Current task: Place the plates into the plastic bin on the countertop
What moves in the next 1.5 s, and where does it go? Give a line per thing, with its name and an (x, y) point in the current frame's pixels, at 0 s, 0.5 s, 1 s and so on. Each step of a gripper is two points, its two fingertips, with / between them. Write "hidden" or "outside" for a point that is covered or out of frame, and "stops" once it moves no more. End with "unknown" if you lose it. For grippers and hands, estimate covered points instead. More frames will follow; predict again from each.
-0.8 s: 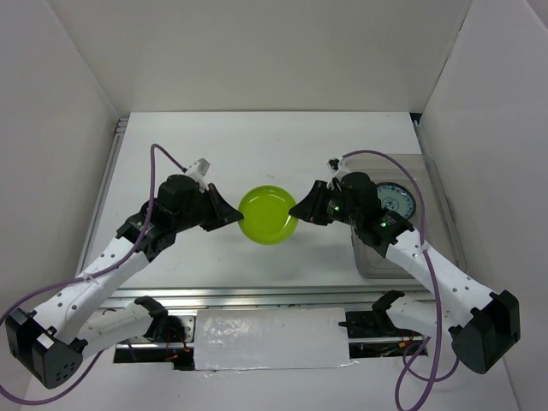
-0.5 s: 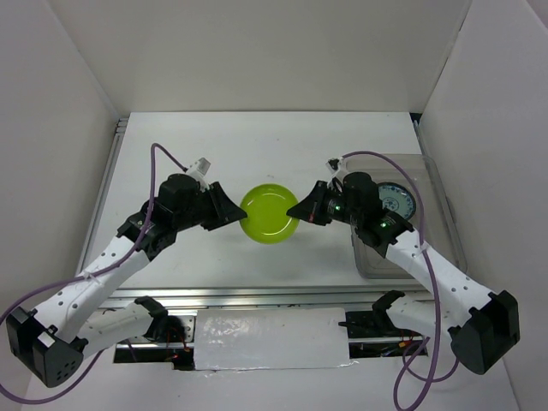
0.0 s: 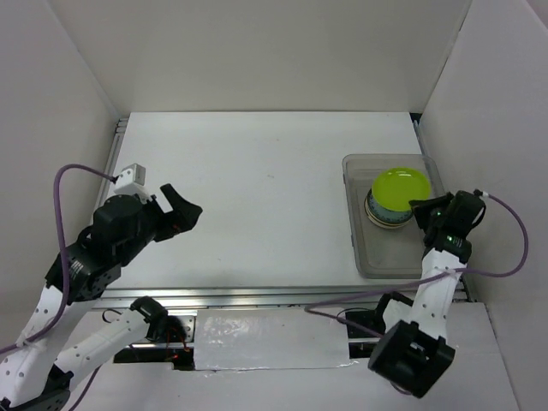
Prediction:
lime green plate: (401, 189) (393, 202) stops
robot's left gripper: (174, 217)/(202, 208) (179, 235)/(208, 232) (176, 236)/(205, 232) (133, 204)/(169, 194)
robot's right gripper: (411, 202)/(411, 203) (409, 197)/(413, 216) (392, 190)/(403, 216) (377, 185)/(407, 193)

